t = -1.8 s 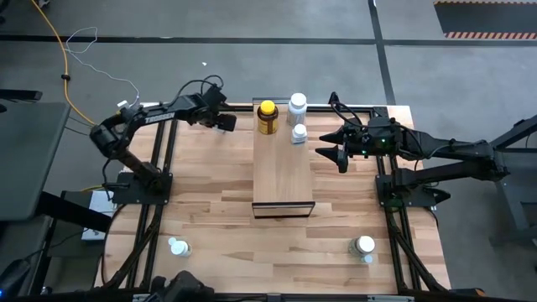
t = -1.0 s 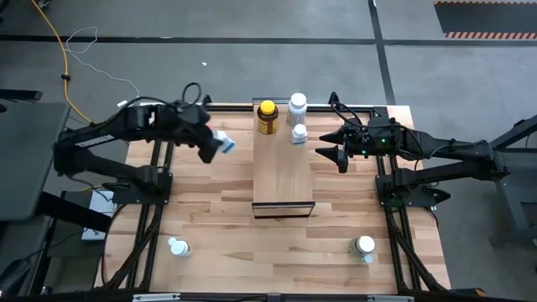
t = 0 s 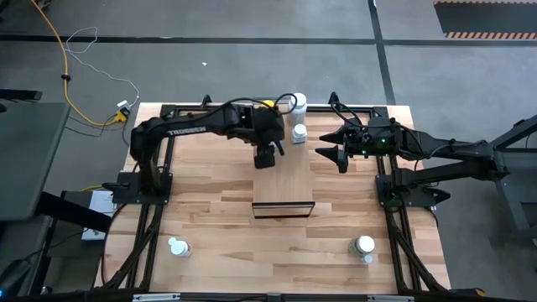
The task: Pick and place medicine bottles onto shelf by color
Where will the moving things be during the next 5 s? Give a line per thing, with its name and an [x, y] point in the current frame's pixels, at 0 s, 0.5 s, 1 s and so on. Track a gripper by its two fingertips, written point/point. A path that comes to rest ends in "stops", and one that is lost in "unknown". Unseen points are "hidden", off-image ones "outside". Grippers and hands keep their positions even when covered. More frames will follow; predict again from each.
robot's left gripper: [272, 138]/[274, 148] [271, 131]/[272, 140] [271, 132]/[272, 141] [272, 131]/[273, 142] [271, 129]/[272, 145] [268, 127]/[270, 145] [249, 102]/[253, 124] [232, 122]/[232, 142] [230, 130]/[231, 149] stops
robot's right gripper: [315, 149]/[319, 139] [315, 149]/[319, 139] [315, 149]/[319, 139] [316, 150]/[319, 139] [316, 150]/[319, 139] [316, 150]/[319, 139] [316, 149]/[319, 139] [316, 149]/[319, 139] [315, 151]/[318, 141] [345, 189]/[351, 180] [364, 229]/[376, 222]

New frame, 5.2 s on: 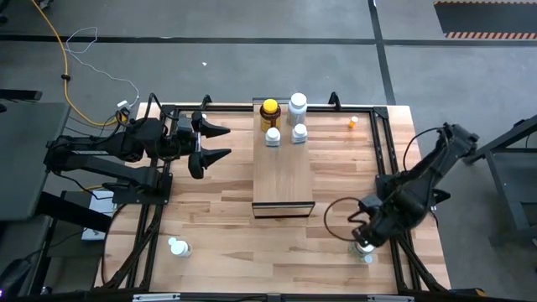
green bottle with white cap: [362, 247] [362, 247] [362, 247] hidden hidden hidden hidden hidden [329, 202] [317, 164] [305, 160]
robot's right gripper: [367, 237]/[380, 230] [363, 246]/[377, 237] [361, 251]/[380, 240] [358, 253]/[379, 243] [354, 249]/[376, 241] [352, 250]/[374, 244] [354, 250]/[375, 243] [359, 243]/[373, 238] [329, 213]/[331, 207] [321, 157]/[330, 144] [308, 165]/[316, 151]

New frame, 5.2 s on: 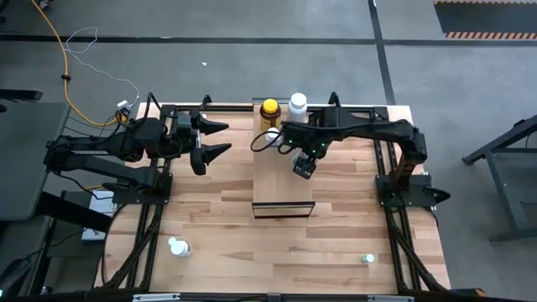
robot's right gripper: [306, 166]/[313, 153] [304, 157]/[314, 145] [301, 158]/[312, 144] [292, 155]/[304, 141] [281, 148]/[292, 133] [295, 134]/[306, 117] [320, 140]/[322, 128] [323, 128]/[327, 120] [345, 119]/[363, 120] stops

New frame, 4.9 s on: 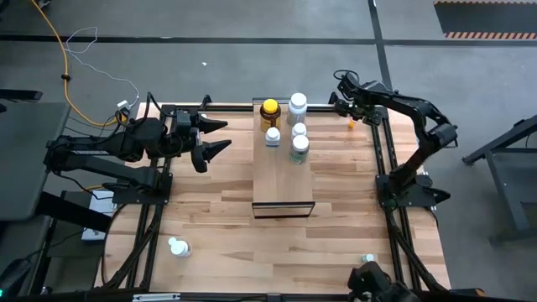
small orange bottle with white cap: [352, 122] [352, 122] [352, 122] [351, 114] [344, 109] [316, 125] [288, 156] hidden hidden hidden hidden
robot's right gripper: [346, 117]/[361, 122] [346, 120]/[360, 126] [350, 120]/[358, 123] [352, 119]/[357, 120] [346, 105]/[351, 106] [318, 120]/[320, 119] [289, 155]/[292, 150] [283, 166]/[287, 161] [277, 166]/[283, 163] [288, 160]/[293, 158] [287, 160]/[294, 158]

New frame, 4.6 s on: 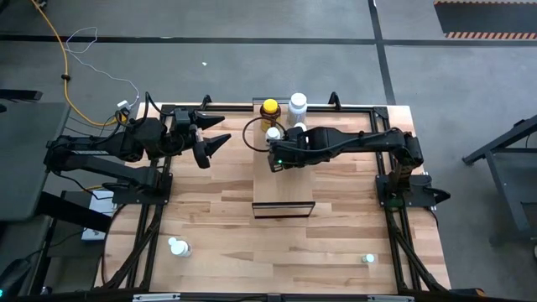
robot's left gripper: [225, 118]/[231, 134] [225, 117]/[231, 134] [225, 117]/[231, 134] [225, 117]/[231, 134] [225, 119]/[229, 136] [226, 130]/[225, 147] [227, 129]/[227, 147] [216, 113]/[228, 120] [197, 108]/[213, 108] [198, 120]/[213, 115] [200, 120]/[213, 116]
robot's right gripper: [288, 158]/[294, 157] [287, 160]/[294, 158] [287, 160]/[294, 158] [285, 161]/[296, 158] [284, 166]/[296, 158] [324, 190]/[331, 179] [314, 172]/[316, 158] stops

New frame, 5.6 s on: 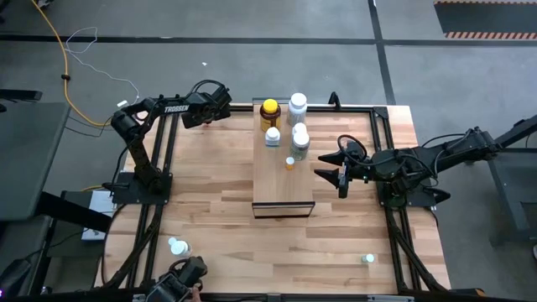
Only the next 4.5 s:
small pink bottle with white cap: [205, 121] [205, 121] hidden hidden [253, 148] hidden hidden hidden [274, 152] [274, 152]
robot's left gripper: [202, 118]/[211, 116] [205, 118]/[211, 117] [212, 102]/[217, 102] [233, 124]/[237, 127] [262, 150]/[264, 155] [276, 157]/[277, 164] [276, 156]/[276, 162] [274, 153]/[275, 159] [274, 150]/[276, 161] [268, 135]/[271, 148]

